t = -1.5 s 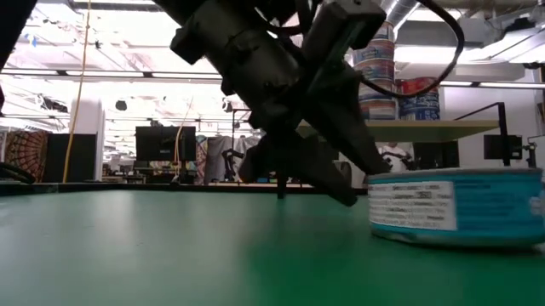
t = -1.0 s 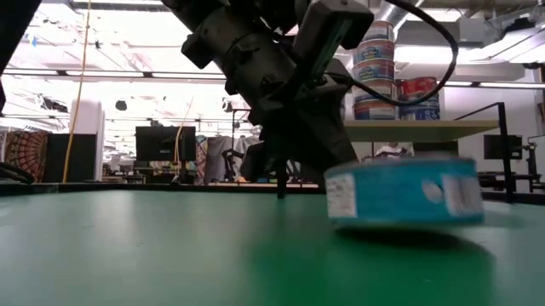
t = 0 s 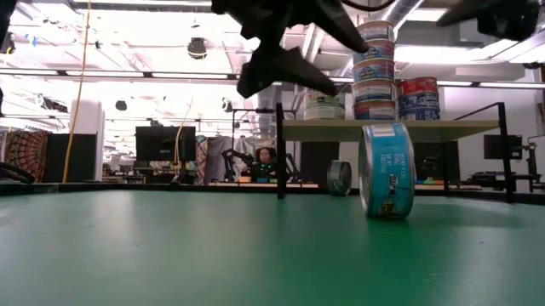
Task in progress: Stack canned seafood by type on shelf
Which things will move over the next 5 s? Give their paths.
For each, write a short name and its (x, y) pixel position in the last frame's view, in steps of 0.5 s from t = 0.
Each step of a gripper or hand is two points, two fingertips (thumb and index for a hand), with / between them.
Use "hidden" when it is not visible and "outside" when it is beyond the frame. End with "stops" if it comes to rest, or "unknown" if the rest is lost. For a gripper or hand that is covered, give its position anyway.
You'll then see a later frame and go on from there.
teal tuna can: (387, 170) (387, 170) (387, 170) (387, 170) (388, 170) (391, 171) (406, 166) (432, 114) (439, 31) hidden (434, 17)
robot's left gripper: (338, 87)/(361, 52) (350, 91)/(399, 43) (324, 98)/(364, 71) (274, 66)/(293, 46) (214, 23)/outside (202, 12)/outside (195, 23)/outside (197, 26)/(202, 0) (211, 25)/(218, 6) (217, 34)/(224, 17) (229, 22)/(235, 2)
robot's right gripper: outside/(444, 22) (436, 33)/(448, 62) outside/(475, 36) (482, 44)/(424, 74) (417, 85)/(348, 94) (441, 139)/(366, 141) (428, 162)/(378, 160) (433, 98)/(405, 113) outside/(391, 0) outside (421, 3)/(425, 22)

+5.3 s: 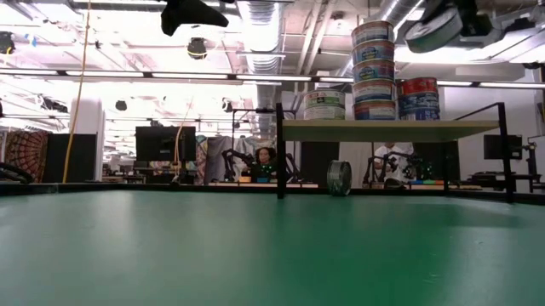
teal tuna can: (433, 31) (422, 42) (422, 58) (418, 66) (416, 68) (416, 69) (416, 72) (416, 72) (416, 72) (416, 72) hidden
robot's left gripper: (230, 22)/(235, 2) (230, 21)/(235, 1) (230, 21)/(235, 1) (230, 21)/(234, 2) (230, 21)/(234, 2) (230, 20)/(234, 1) (231, 20)/outside (230, 19)/outside (245, 13)/outside (252, 35)/(264, 10) (249, 13)/outside
robot's right gripper: (422, 23)/(430, 36) (414, 34)/(423, 45) (415, 51)/(425, 61) (407, 59)/(417, 70) (409, 65)/(421, 77) (407, 62)/(423, 79) (410, 60)/(427, 75) outside/(428, 5) outside outside (341, 96)/(363, 114)

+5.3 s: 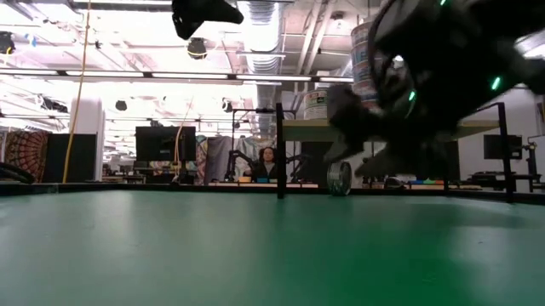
human hand: outside outside outside outside outside outside outside outside outside (207, 75)/(162, 38) (235, 69)/(183, 34)
robot's left gripper: (243, 18)/outside (240, 67)/(236, 49) (228, 107)/(227, 100) (229, 107)/(227, 105) (229, 107)/(227, 107) (229, 107)/(227, 107) (228, 114)/(228, 110) (237, 122)/(244, 119) (263, 148)/(268, 145) (283, 145)/(285, 141) (290, 151)/(290, 147)
robot's right gripper: (326, 158)/(355, 172) (313, 190)/(341, 197) (326, 194)/(353, 194) (338, 188)/(363, 185) (341, 186)/(365, 181) (341, 185)/(365, 180) (326, 189)/(352, 182) (285, 112)/(315, 115) (270, 34)/(299, 54) (281, 15)/(307, 37) outside/(326, 5)

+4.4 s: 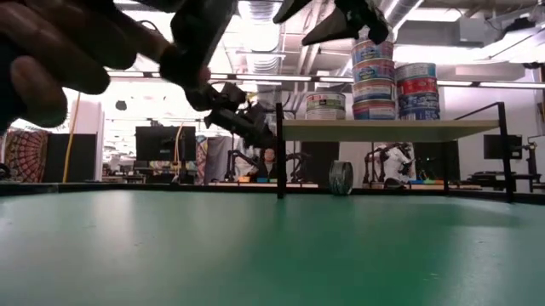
teal tuna can: (416, 72) (420, 71) (425, 69) (427, 68) (427, 69) (427, 69) hidden (426, 71) hidden hidden hidden
stack of green and white cans: (324, 105) (329, 103) (334, 101) (336, 99) (336, 99) (336, 99) hidden hidden hidden hidden hidden
stack of blue and orange cans: (374, 71) (379, 68) (384, 65) (387, 63) (387, 65) (387, 65) (387, 65) (387, 65) hidden hidden hidden
stack of red and dark blue cans: (418, 99) (423, 98) (427, 97) (430, 96) (430, 96) (430, 96) hidden (430, 96) hidden hidden hidden
human hand: (201, 76)/(158, 38) (229, 71)/(179, 35) (257, 65)/(200, 32) (288, 73)/(228, 42) (322, 104)/(266, 72) (404, 97)/(324, 63) (452, 123)/(358, 66) (457, 115)/(365, 63) (396, 64)/(341, 38) (436, 87)/(368, 50) (476, 110)/(395, 63)
robot's left gripper: (279, 149)/(282, 145) (289, 149)/(289, 145) (298, 158)/(297, 154) (300, 142)/(302, 143) (301, 154)/(306, 156) (313, 148)/(320, 152) (323, 152)/(328, 159) (331, 159)/(333, 166) (329, 154)/(328, 156) (321, 153)/(323, 154) (326, 155)/(329, 157)
robot's right gripper: (278, 22)/(305, 43) outside/(322, 10) outside outside outside outside stops

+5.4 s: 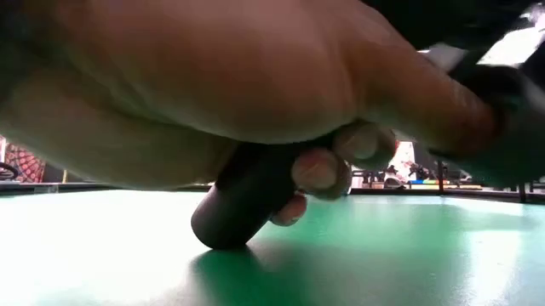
silver can with green label: hidden (347, 178) (359, 189) stops
wooden shelf with black metal frame: (401, 138) (399, 135) (399, 134) (399, 134) (397, 134) (396, 133) (395, 133) (395, 133) (395, 133) (395, 133) (390, 133)
human hand: (508, 129)/(417, 72) (464, 109)/(392, 59) (393, 66)/(332, 30) (302, 21)/(247, 4) outside outside outside outside outside outside outside
robot's left gripper: (332, 161)/(334, 163) (337, 162)/(337, 164) (326, 157)/(326, 157) (315, 158)/(315, 158) (299, 108)/(299, 108) (277, 86)/(277, 86) (258, 100)/(258, 100) (263, 97)/(267, 90) (294, 121)/(305, 116) (314, 146)/(325, 143) (309, 151)/(310, 151)
robot's right gripper: outside outside outside (347, 8)/(371, 29) (372, 42)/(392, 65) (424, 141)/(444, 152) (440, 165)/(461, 176) (436, 132)/(456, 148) (443, 50)/(456, 69) (470, 2)/(476, 34) outside/(499, 20)

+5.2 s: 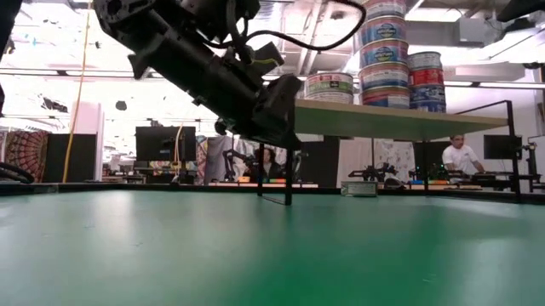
teal tuna can: (422, 61) (388, 59) (366, 55) (348, 53) (345, 54) (345, 54) (342, 51) (326, 38) (310, 26) (304, 20) (304, 20)
wooden shelf with black metal frame: (386, 133) (352, 131) (327, 128) (305, 128) (301, 128) (301, 128) (297, 128) (279, 124) (261, 120) (254, 119) (254, 119)
stack of green and white cans: (329, 89) (293, 89) (266, 85) (243, 85) (239, 86) (239, 86) (236, 86) (216, 84) (197, 82) (190, 82) (190, 82)
stack of blue and orange cans: (383, 51) (349, 50) (324, 45) (301, 44) (297, 45) (297, 45) (293, 44) (272, 36) (250, 28) (242, 25) (242, 25)
stack of red and dark blue cans: (425, 91) (391, 90) (368, 86) (350, 85) (347, 85) (347, 85) (343, 83) (327, 73) (311, 63) (305, 59) (305, 59)
robot's left gripper: (293, 159)/(293, 159) (245, 155)/(246, 155) (196, 154)/(196, 154) (172, 153)/(173, 153) (162, 150)/(169, 153) (157, 140)/(168, 140) (143, 118)/(153, 108) (125, 88)/(130, 65) (104, 74)/(104, 47) (96, 65)/(91, 37) (107, 64)/(103, 39)
robot's right gripper: outside/(504, 18) outside/(503, 17) (479, 6)/(484, 37) (443, 48)/(463, 62) (422, 65)/(443, 75) (406, 86)/(425, 94) (407, 89)/(425, 102) (406, 70)/(425, 91) (365, 49)/(387, 85) (424, 15)/(443, 48) (383, 80)/(404, 92)

